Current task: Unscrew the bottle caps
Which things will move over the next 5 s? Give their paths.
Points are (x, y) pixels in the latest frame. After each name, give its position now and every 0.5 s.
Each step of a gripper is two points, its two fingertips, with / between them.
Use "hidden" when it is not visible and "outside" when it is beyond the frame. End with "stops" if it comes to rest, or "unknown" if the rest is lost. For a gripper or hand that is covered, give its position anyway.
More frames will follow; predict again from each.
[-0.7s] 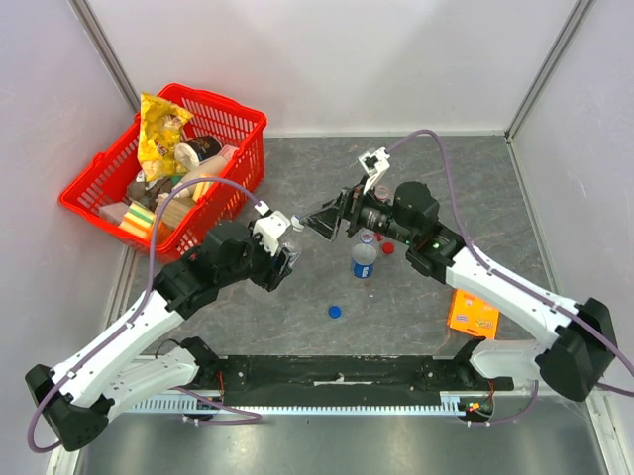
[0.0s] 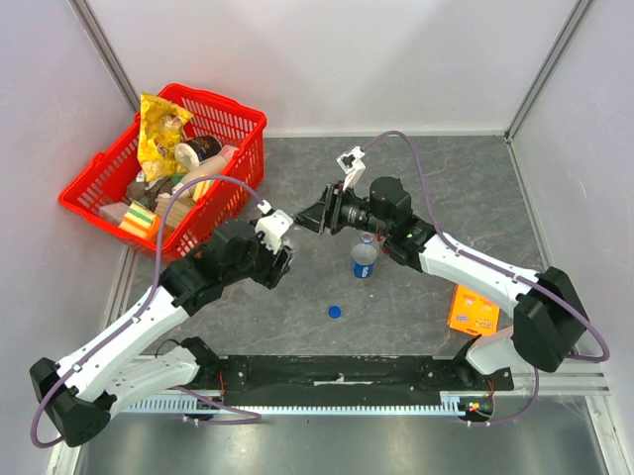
clear water bottle: (283, 246) (289, 253) (295, 260) (302, 270) (309, 296) (310, 297) (304, 276) (298, 256) (299, 244) (310, 245) (322, 245)
white and blue bottle cap: (296, 221) (301, 226) (305, 231) (312, 240) (326, 261) (339, 267) (348, 274) (357, 281) (365, 286) hidden hidden
robot's left gripper: (270, 251)/(288, 267) (270, 251)/(288, 267) (277, 255)/(294, 272) (301, 274)/(309, 296) (318, 298)/(312, 321) (318, 306)/(309, 329) (317, 298)/(313, 321) (300, 265)/(313, 281) (292, 241)/(310, 254) (303, 229)/(320, 244) (319, 238)/(334, 254)
robot's right gripper: (291, 219)/(301, 215) (295, 219)/(295, 219) (298, 223)/(300, 221) (309, 242)/(309, 236) (324, 264)/(321, 255) (337, 271)/(333, 260) (339, 268)/(337, 257) (349, 286)/(350, 277) (370, 289)/(375, 285) (389, 293)/(395, 292) (394, 294)/(401, 294)

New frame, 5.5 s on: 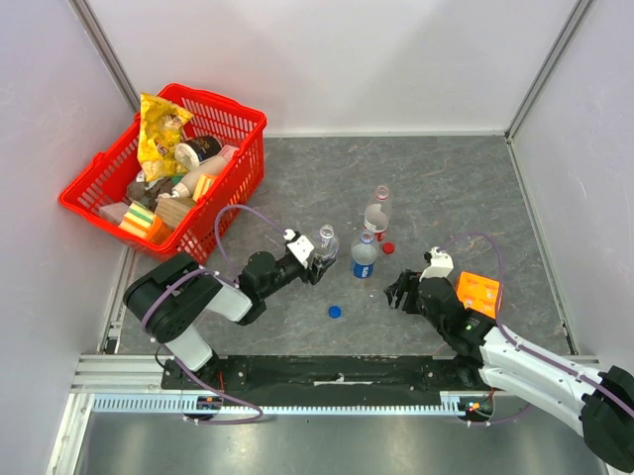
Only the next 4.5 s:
clear water bottle: (325, 247) (323, 253) (320, 259) (318, 265) stops
robot's left gripper: (321, 241)/(335, 258) (323, 246)/(336, 264) (323, 251)/(336, 271) (318, 255)/(334, 280) (313, 249)/(331, 275) (295, 234)/(317, 263) (270, 212)/(298, 233) (283, 230)/(308, 252) (274, 229)/(302, 248) (268, 220)/(299, 235)
robot's right gripper: (386, 289)/(408, 290) (386, 287)/(408, 288) (385, 287)/(408, 288) (384, 287)/(408, 288) (384, 289)/(412, 290) (389, 278)/(417, 279) (396, 257)/(425, 259) (409, 234)/(442, 235) (393, 216)/(428, 214) (406, 186)/(437, 189)

